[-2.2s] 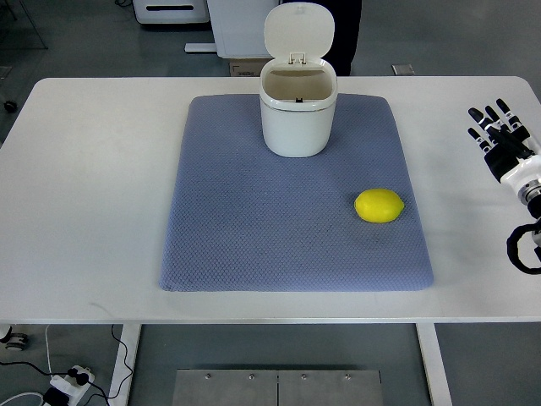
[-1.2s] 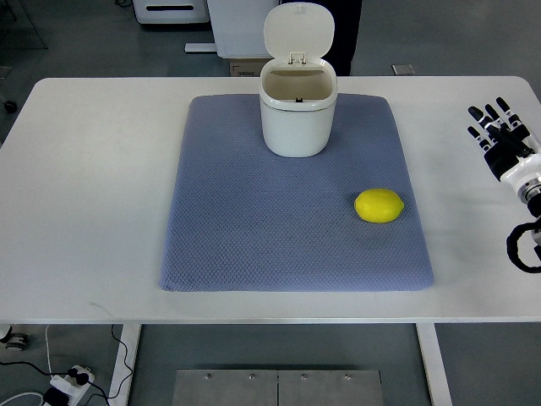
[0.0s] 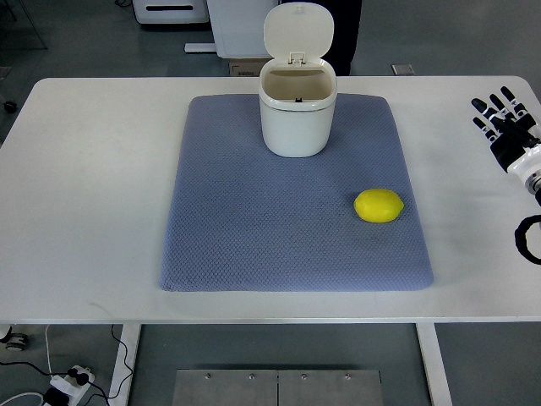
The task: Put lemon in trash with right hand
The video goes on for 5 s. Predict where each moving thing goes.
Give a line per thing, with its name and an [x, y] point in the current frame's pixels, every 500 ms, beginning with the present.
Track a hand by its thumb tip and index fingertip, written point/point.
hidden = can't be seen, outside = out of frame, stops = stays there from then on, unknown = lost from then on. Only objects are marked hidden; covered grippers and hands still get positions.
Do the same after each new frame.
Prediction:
black and white robot hand: [475, 101]/[504, 89] [501, 79]/[527, 62] [518, 69]/[539, 40] [513, 74]/[529, 21] [509, 79]/[512, 11] [489, 104]/[477, 37] [455, 145]/[430, 83] [421, 185]/[383, 130] [401, 209]/[364, 157] [390, 218]/[357, 175] [382, 222]/[354, 189]

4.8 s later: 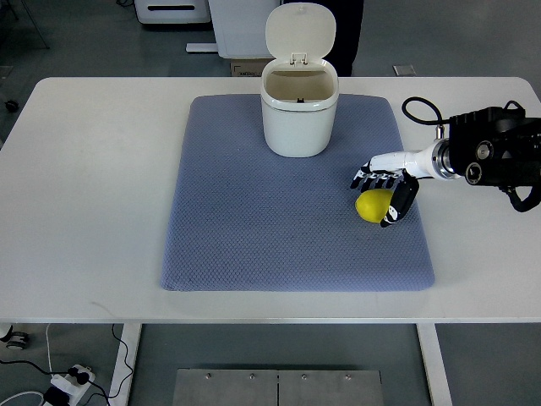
yellow lemon: [379, 206] [379, 204] [378, 193] [396, 113] [369, 53] [323, 46] [305, 55] [300, 63] [299, 72] [300, 72] hidden
black and white robot hand: [384, 223]/[353, 186] [380, 221]/[355, 194] [377, 208]/[358, 184] [393, 129]/[374, 104] [362, 71]/[347, 41] [316, 63]/[303, 34] [296, 72]/[285, 42] [291, 79]/[282, 50] [291, 87]/[282, 58] [292, 87]/[283, 58] [296, 92]/[286, 53]

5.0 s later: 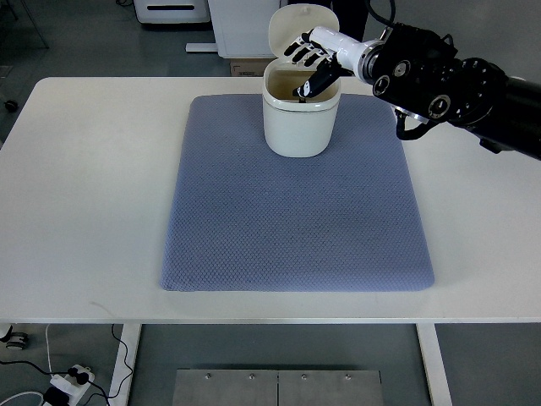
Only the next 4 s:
black and white robot hand: [296, 92]/[286, 53] [309, 75]/[296, 60] [356, 59]/[345, 38] [400, 60]/[414, 3] [442, 63]/[475, 7] [466, 70]/[505, 33] [452, 78]/[487, 49] [437, 85]/[468, 65] [422, 93]/[449, 81]

